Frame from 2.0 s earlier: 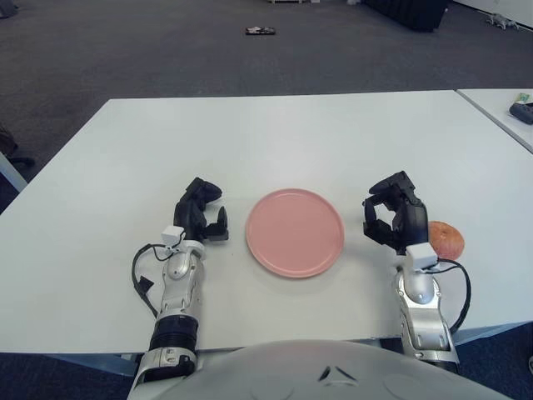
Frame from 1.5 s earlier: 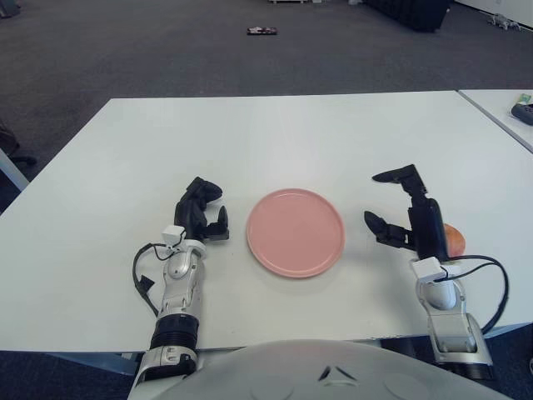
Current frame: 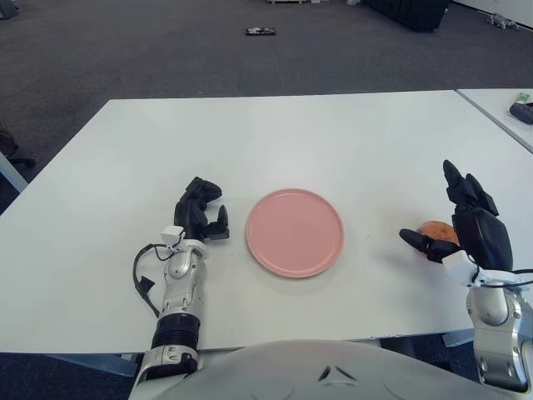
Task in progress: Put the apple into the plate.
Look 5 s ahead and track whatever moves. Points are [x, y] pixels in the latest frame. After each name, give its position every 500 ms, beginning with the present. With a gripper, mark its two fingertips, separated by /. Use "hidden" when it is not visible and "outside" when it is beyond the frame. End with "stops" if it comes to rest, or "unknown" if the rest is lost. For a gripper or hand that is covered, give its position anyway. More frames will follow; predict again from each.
red apple: [441, 241] [438, 241] [436, 241] [436, 239] [440, 236] [447, 232] [449, 230] [449, 230] [449, 230] [447, 235] [445, 238]
right gripper: [401, 232]/[446, 161] [396, 235]/[437, 166] [390, 237]/[426, 173] [386, 238]/[420, 183] [390, 235]/[417, 181] [407, 237]/[429, 190] [411, 238]/[431, 195] [411, 238]/[431, 196] [411, 238]/[431, 196] [419, 241]/[436, 206] [430, 239]/[443, 214]

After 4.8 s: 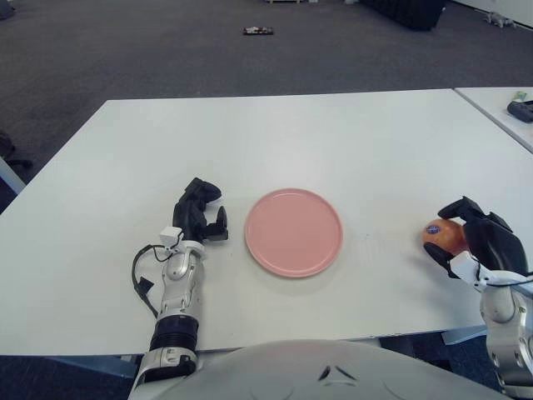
red apple: [446, 238] [444, 237] [440, 230] [438, 227] stops
right gripper: [425, 244]/[439, 213] [439, 232]/[450, 214] [439, 232]/[449, 216] [441, 231]/[451, 215] [442, 227]/[454, 212] [425, 235]/[439, 192] [406, 238]/[425, 180] [387, 240]/[411, 171] [386, 243]/[401, 177] [396, 240]/[410, 194] [400, 241]/[416, 196]

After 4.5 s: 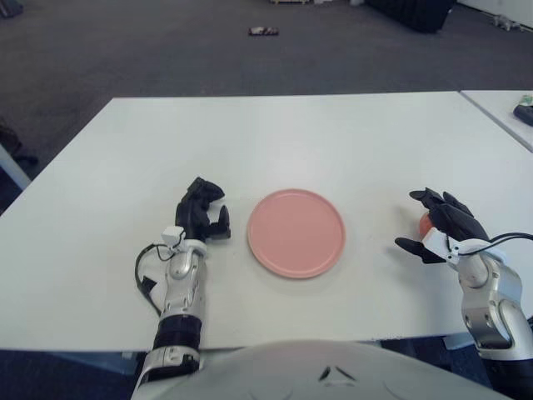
red apple: [441, 227] [439, 225] [439, 224] [440, 224] [440, 225] [440, 225] [440, 225] [439, 224] [439, 221] [439, 216] [438, 215]
right gripper: [396, 240]/[410, 194] [400, 241]/[416, 196] [408, 242]/[426, 196] [421, 244]/[440, 192] [431, 248]/[445, 189] [433, 250]/[443, 186] [433, 249]/[437, 187] [430, 247]/[426, 192] [426, 243]/[420, 192] [423, 238]/[417, 191] [424, 238]/[414, 190]

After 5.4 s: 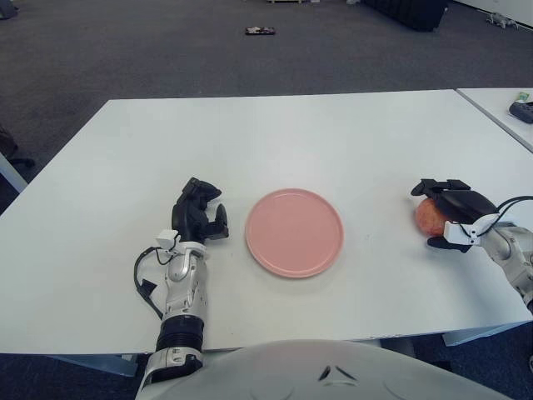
red apple: [437, 217] [438, 219] [439, 222] [438, 225] [439, 211] [416, 195] [378, 181] [344, 178] [318, 191] [308, 205] [306, 221]
right gripper: [427, 242]/[411, 194] [430, 245]/[412, 202] [431, 247]/[413, 209] [432, 250]/[411, 212] [432, 238]/[411, 197] [411, 224]/[387, 181] [376, 210]/[349, 169] [347, 207]/[315, 168] [328, 220]/[288, 186] [322, 233]/[280, 206] [321, 245]/[279, 225]

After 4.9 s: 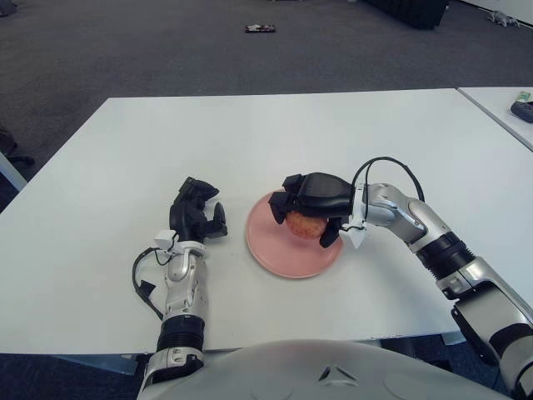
red apple: [306, 219] [305, 227] [296, 225] [289, 219] [288, 206] [301, 194] [302, 199] [295, 208] [291, 212] [295, 208] [297, 205]
right gripper: [321, 244]/[280, 223] [320, 251]/[278, 231] [314, 249]/[263, 215] [310, 246]/[253, 200] [310, 240]/[251, 182] [303, 202]/[261, 123] [328, 155]/[321, 116] [340, 160]/[342, 140] [345, 171]/[350, 161] [345, 183]/[350, 175] [347, 193]/[353, 187]

